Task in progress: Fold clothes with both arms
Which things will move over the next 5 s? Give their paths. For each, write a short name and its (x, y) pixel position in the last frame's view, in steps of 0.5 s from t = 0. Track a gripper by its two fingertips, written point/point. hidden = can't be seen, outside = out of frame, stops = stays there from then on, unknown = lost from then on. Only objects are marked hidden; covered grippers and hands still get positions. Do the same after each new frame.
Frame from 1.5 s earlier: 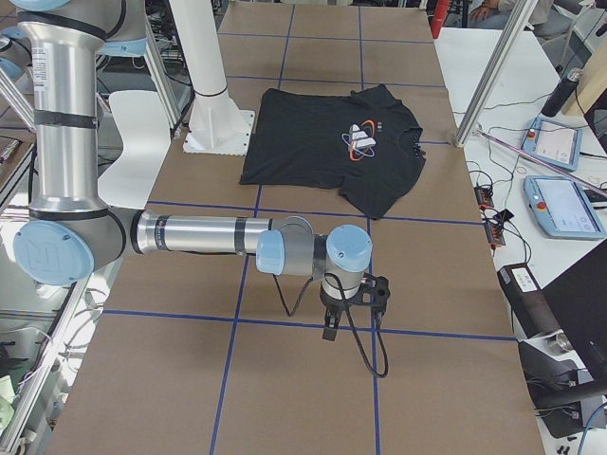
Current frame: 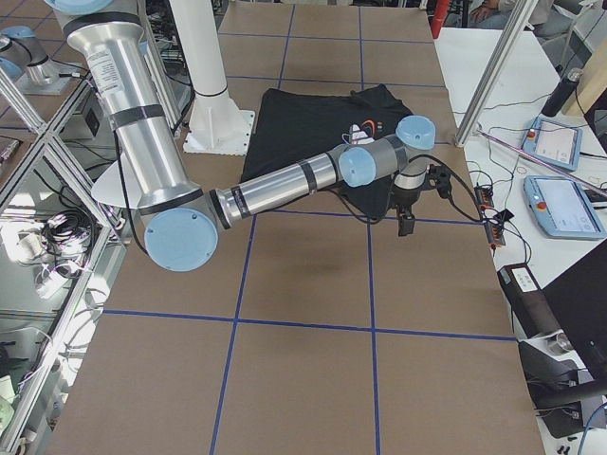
robot's left gripper: outside/(368, 2) (380, 5)/(373, 12) stops
robot's right gripper: (394, 208)/(401, 233) (392, 191)/(400, 213) (378, 192)/(387, 212) (374, 203)/(381, 220) (372, 209)/(378, 223) (373, 213)/(376, 219) (377, 201)/(377, 202) (385, 168)/(385, 168) (388, 149)/(388, 150) stops

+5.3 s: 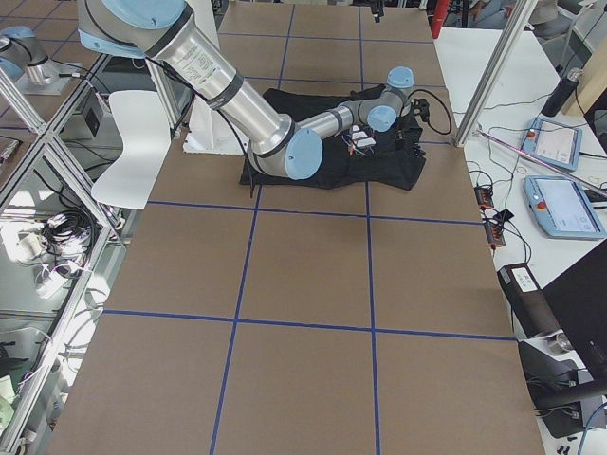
robot's left gripper: (382, 18)/(378, 24) (384, 57)/(382, 63) (383, 77)/(381, 83) (381, 82)/(380, 87) (382, 83)/(381, 88) (383, 84)/(383, 88) (384, 86)/(383, 88) (383, 86)/(383, 86) (377, 96)/(377, 96) (387, 113)/(387, 113) (394, 115)/(394, 115)
robot's right gripper: (395, 133)/(398, 148) (395, 122)/(398, 142) (394, 121)/(396, 141) (390, 124)/(392, 144) (382, 125)/(383, 146) (375, 126)/(377, 147) (371, 123)/(372, 145) (364, 126)/(365, 147) (353, 131)/(353, 152) stops

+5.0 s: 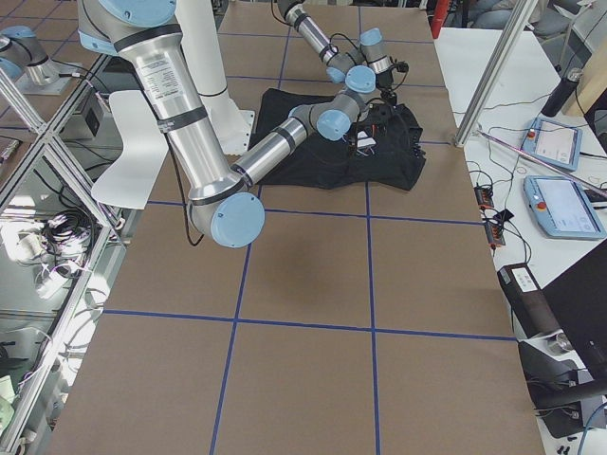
robot's left gripper: (394, 115)/(394, 115) (394, 115)/(395, 115) (380, 104)/(385, 104) (353, 84)/(357, 84) (324, 70)/(325, 70) (301, 78)/(300, 80) (284, 86)/(282, 88) (275, 89)/(273, 92) (269, 91)/(268, 94) stops
robot's right gripper: (349, 133)/(349, 155) (348, 136)/(348, 158) (331, 141)/(330, 162) (311, 144)/(309, 165) (290, 151)/(288, 172) (277, 154)/(275, 176) (272, 155)/(270, 177) stops

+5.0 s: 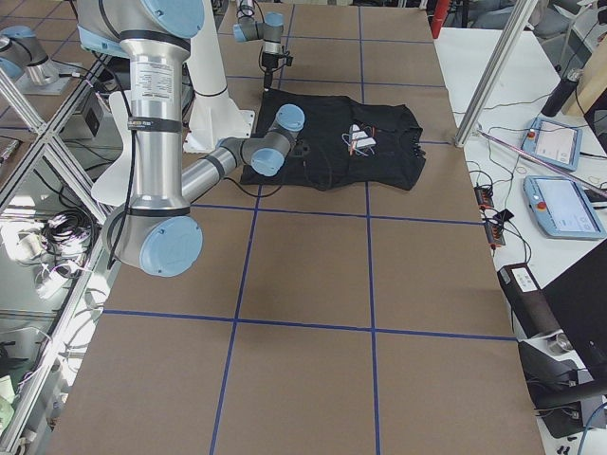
robot's right gripper: (269, 156)/(267, 178) (269, 157)/(267, 178) (269, 157)/(267, 179) (269, 157)/(267, 179) (269, 158)/(267, 180) (270, 158)/(267, 180) (270, 160)/(268, 181) (267, 162)/(265, 182) (256, 163)/(255, 183) (250, 165)/(248, 184) (244, 171)/(243, 183)

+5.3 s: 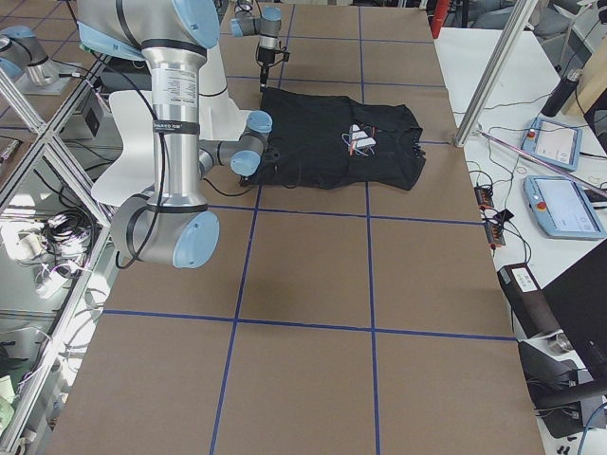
black printed T-shirt: (335, 142) (335, 142) (334, 142) (333, 141) (331, 141) (324, 142) (318, 143) (322, 143) (335, 143) (348, 143) (354, 142)
robot's left gripper: (262, 92)/(262, 92) (262, 92)/(262, 92) (261, 92)/(261, 92) (261, 92)/(261, 92) (260, 85)/(260, 85) (256, 75)/(256, 75) (249, 70)/(249, 70) (270, 57)/(270, 57) (312, 60)/(312, 60) (339, 66)/(340, 66) (362, 75)/(363, 75)
robot's right gripper: (244, 173)/(243, 184) (243, 173)/(242, 185) (243, 177)/(242, 184) (243, 180)/(243, 180) (240, 171)/(240, 171) (223, 169)/(223, 170) (225, 165)/(225, 166) (262, 157)/(262, 157) (315, 154)/(315, 155) (360, 162)/(360, 163) (381, 167)/(381, 167)

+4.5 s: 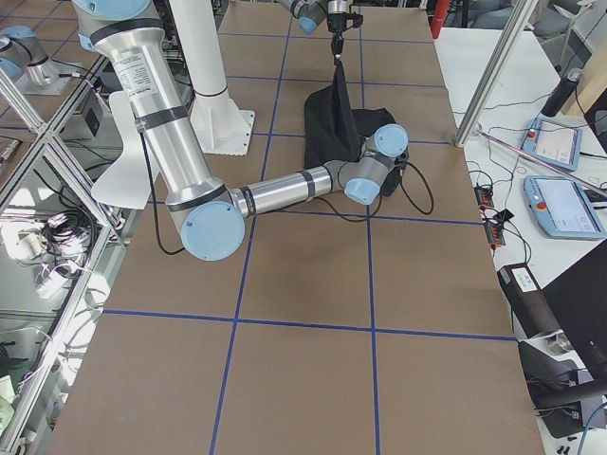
black printed T-shirt: (348, 143) (354, 142) (356, 143) (358, 143) (359, 145) (359, 147) (359, 149) (359, 150) (359, 150) (359, 150) (339, 147)
robot's left gripper: (339, 66)/(339, 66) (362, 75)/(362, 75) (377, 77)/(377, 77) (380, 79)/(381, 79) (377, 85)/(377, 85) (376, 84)/(380, 85) (378, 75)/(385, 77) (375, 69)/(383, 70) stops
robot's right gripper: (359, 162)/(359, 162) (380, 167)/(380, 167) (391, 171)/(391, 172) (391, 172)/(391, 173) (387, 162)/(387, 162) (389, 158)/(387, 170) (378, 154)/(375, 178) (335, 168)/(331, 191) (324, 181)/(321, 200) (321, 186)/(321, 192) (293, 161)/(293, 162)

